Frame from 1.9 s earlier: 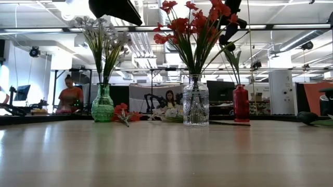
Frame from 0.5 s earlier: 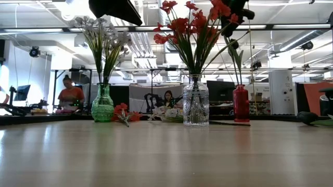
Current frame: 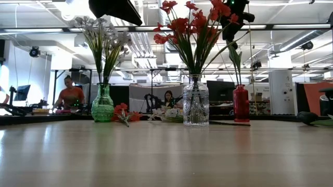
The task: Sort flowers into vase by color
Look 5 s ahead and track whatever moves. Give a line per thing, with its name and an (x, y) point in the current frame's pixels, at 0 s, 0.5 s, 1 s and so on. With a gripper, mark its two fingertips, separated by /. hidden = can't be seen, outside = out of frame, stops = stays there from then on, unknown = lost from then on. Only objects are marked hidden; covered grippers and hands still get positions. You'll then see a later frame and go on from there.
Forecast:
robot's left gripper: (138, 19)/(140, 23) (138, 19)/(140, 23) (138, 19)/(140, 23) (138, 19)/(140, 23) (138, 19)/(140, 23) (138, 19)/(140, 23) outside/(131, 2) outside outside outside outside
robot's right gripper: (224, 40)/(229, 39) (225, 40)/(233, 40) (230, 25)/(240, 26) (233, 11)/(243, 15) outside/(249, 8) (258, 32)/(261, 38) (265, 77)/(264, 79) (262, 83)/(262, 83) (301, 84)/(308, 86) (269, 88)/(272, 89) (240, 97)/(245, 98)

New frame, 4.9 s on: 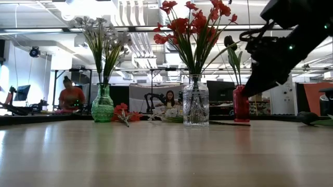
white flower bunch: (187, 117) (187, 117) (187, 117) (187, 117) (188, 116) (191, 114) (203, 110) (223, 106) (233, 109) (239, 119) (239, 119)
robot's right gripper: (242, 95)/(246, 96) (234, 107)/(236, 103) (229, 125)/(233, 121) (237, 130)/(240, 127) (244, 125)/(244, 124) (255, 109)/(255, 109) (259, 94)/(259, 94) (278, 71)/(278, 71) (279, 39)/(279, 39) (284, 42)/(284, 42) (271, 84)/(271, 84)

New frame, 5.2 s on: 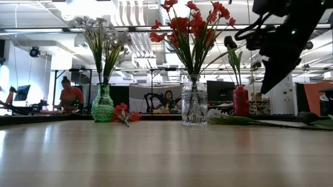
white flower bunch: (239, 119) (239, 119) (239, 119) (239, 119) (239, 119) (239, 119) (239, 115) (250, 98) (254, 69) (255, 49) hidden
robot's right gripper: (264, 93)/(264, 93) (252, 103)/(252, 103) (246, 114)/(250, 112) (247, 122)/(252, 119) (249, 127)/(253, 126) (252, 128)/(253, 128) (255, 120)/(255, 120) (274, 93)/(274, 93) (321, 64)/(321, 65) (280, 4)/(279, 5) outside

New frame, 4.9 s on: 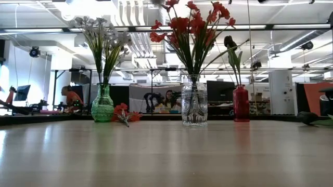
white flower bunch: hidden hidden hidden (187, 0) (176, 0) (155, 0) (130, 0) (111, 0) (93, 0) (100, 0) (97, 0)

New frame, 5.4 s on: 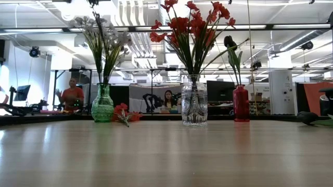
white flower bunch: (91, 0) (87, 5) (88, 10) (91, 12) (93, 13) (94, 14) (96, 15) (97, 17) (98, 18) (100, 19) (101, 19)
robot's left gripper: outside (103, 15)/(103, 15) (103, 19)/(103, 19) (106, 19)/(106, 19) (106, 16)/(106, 16) (107, 21)/(107, 21) (110, 24)/(110, 24) (110, 24)/(110, 24) (113, 28)/(113, 28) stops

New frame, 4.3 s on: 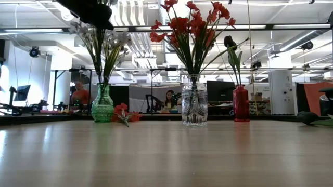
white flower bunch: (99, 20) (101, 19) (102, 17) (100, 16) (100, 21) (103, 25) (103, 24) (103, 27) (103, 28) stops
robot's left gripper: (113, 29)/(113, 29) (114, 29)/(114, 29) (114, 25)/(114, 25) (113, 26)/(113, 26) (113, 29)/(113, 29) (118, 33)/(118, 33) (115, 33)/(115, 33) (115, 36)/(115, 36) (115, 37)/(115, 37) (113, 37)/(117, 38) (110, 37)/(118, 39)
robot's right gripper: outside outside outside outside outside outside/(176, 1) stops

